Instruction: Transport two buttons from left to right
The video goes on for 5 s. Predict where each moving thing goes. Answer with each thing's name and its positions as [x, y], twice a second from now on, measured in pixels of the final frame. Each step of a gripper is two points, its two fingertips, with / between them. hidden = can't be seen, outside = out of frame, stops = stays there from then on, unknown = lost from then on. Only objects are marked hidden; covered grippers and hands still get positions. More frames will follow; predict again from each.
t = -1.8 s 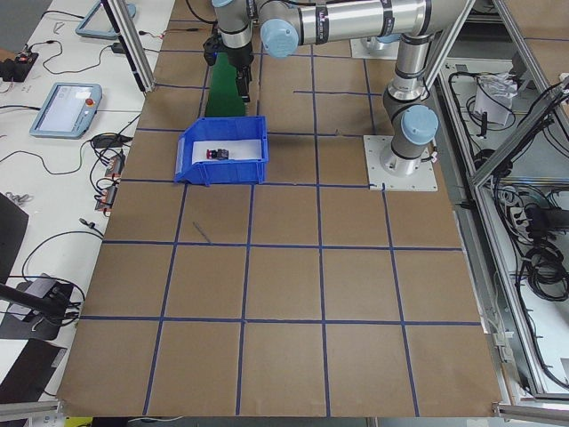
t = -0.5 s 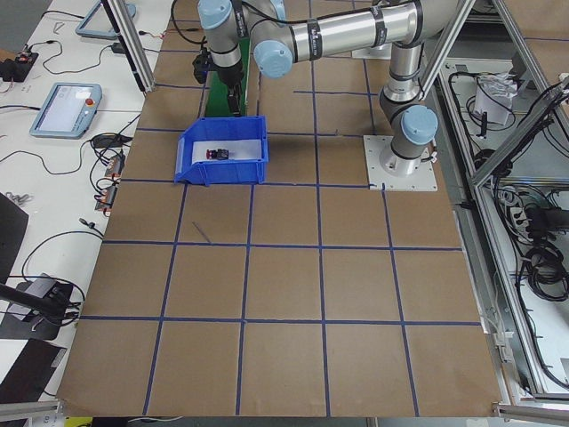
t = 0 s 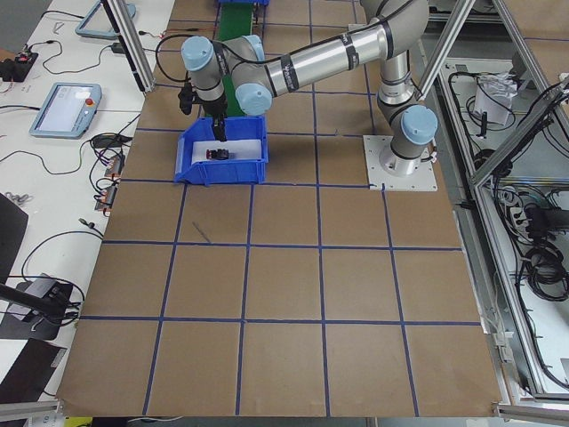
red-capped push button: [217, 154] [217, 154] [217, 154] [217, 154] [217, 154] [217, 154] [217, 154] [216, 149] [216, 142] [221, 119] [225, 95]
robot's left gripper: [224, 140]/[225, 119] [217, 154]/[218, 135] [217, 154]/[218, 140] [216, 154]/[217, 140] [215, 156]/[216, 141] [215, 158]/[216, 142] [216, 160]/[217, 146] [214, 160]/[214, 151] [214, 148]/[215, 139] [221, 124]/[222, 115] [223, 99]/[224, 91]

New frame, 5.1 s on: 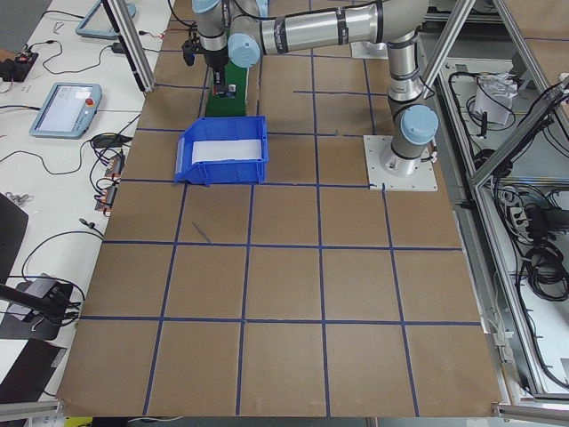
robot's left gripper: [223, 97]/[223, 89] [217, 93]/[217, 86] [217, 97]/[217, 89] [213, 98]/[213, 82] [203, 103]/[207, 84] [202, 125]/[214, 107] [204, 138]/[222, 122] [204, 138]/[224, 123] [213, 137]/[231, 121] [218, 141]/[239, 127] [213, 147]/[236, 138]

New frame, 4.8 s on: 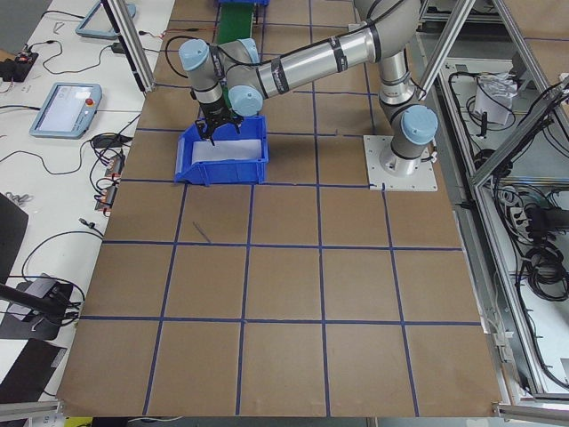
red-capped push button: hidden hidden hidden hidden [221, 71] [221, 69] [222, 67] [222, 64] [222, 62] stops
robot's left gripper: [215, 144]/[238, 133] [211, 150]/[235, 142] [210, 153]/[234, 148] [213, 157]/[236, 152] [214, 162]/[237, 157] [214, 165]/[237, 160] [214, 166]/[237, 161] [217, 167]/[235, 163] [220, 166]/[231, 164] [216, 163]/[227, 161] [216, 153]/[227, 151]
robot's right gripper: outside outside outside outside outside outside outside outside [261, 1]/outside [250, 11]/outside [239, 19]/[240, 8]

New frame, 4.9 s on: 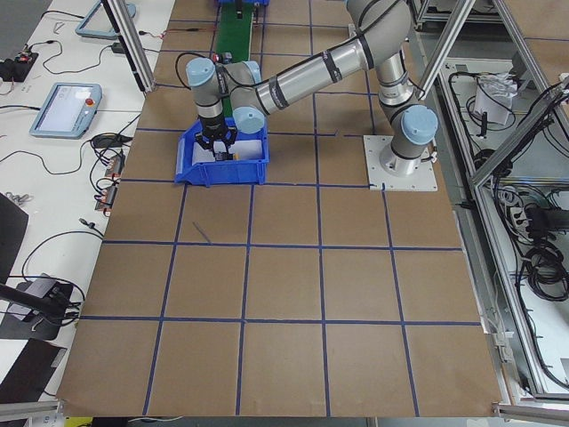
yellow-capped push button: [226, 157] [228, 140] [231, 123] [234, 106] [229, 101] [226, 98] [222, 96] stops
robot's left gripper: [216, 155]/[227, 153] [215, 130]/[227, 129] [220, 112]/[232, 110] [222, 104]/[233, 101] [218, 98]/[229, 97] [214, 93]/[224, 91] [211, 92]/[221, 91] [211, 95]/[222, 94] [207, 93]/[224, 91] [199, 92]/[220, 87] [191, 111]/[214, 103]
robot's right gripper: [240, 18]/[241, 7] [232, 30]/[233, 18] [232, 40]/[233, 28] [230, 45]/[231, 33] [229, 47]/[230, 35] [227, 51]/[228, 38] [227, 51]/[227, 42] [227, 42]/[226, 36] [230, 10]/[229, 5] outside outside

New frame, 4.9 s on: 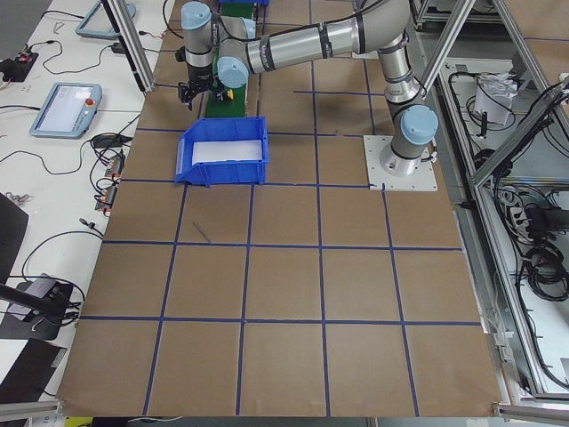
yellow-capped push button: [222, 94] [223, 92] [223, 90] [223, 88] [224, 85] [224, 83] [225, 81] [225, 78] [225, 75] stops
robot's left gripper: [191, 110]/[214, 103] [204, 114]/[227, 104] [234, 103]/[256, 89] [258, 102]/[279, 88] [258, 99]/[271, 80] [264, 93]/[263, 73] [269, 94]/[265, 76] [270, 100]/[267, 83] [270, 100]/[267, 83] [271, 98]/[268, 81] [278, 99]/[274, 82]

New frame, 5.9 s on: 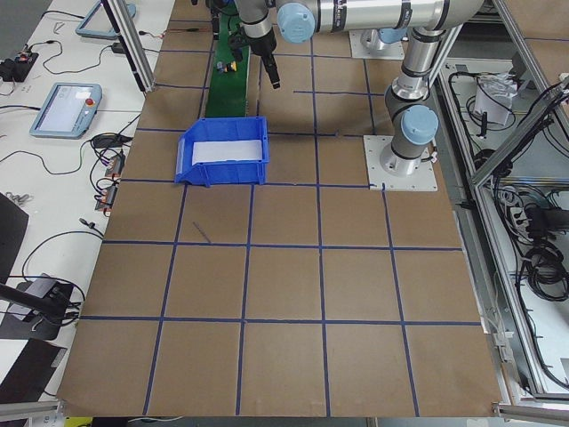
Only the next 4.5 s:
yellow-capped push button: [227, 67] [227, 65] [227, 62] [227, 60] [227, 58] [228, 55] hidden hidden hidden hidden
robot's left gripper: [276, 88]/[270, 70] [267, 96]/[262, 81] stops
robot's right gripper: [216, 40]/[216, 29] [223, 51]/[223, 39] [228, 57]/[227, 44] [226, 59]/[226, 47] [223, 61]/[223, 49] [221, 59]/[221, 50] [221, 52]/[221, 47] [224, 19]/[224, 14] outside outside

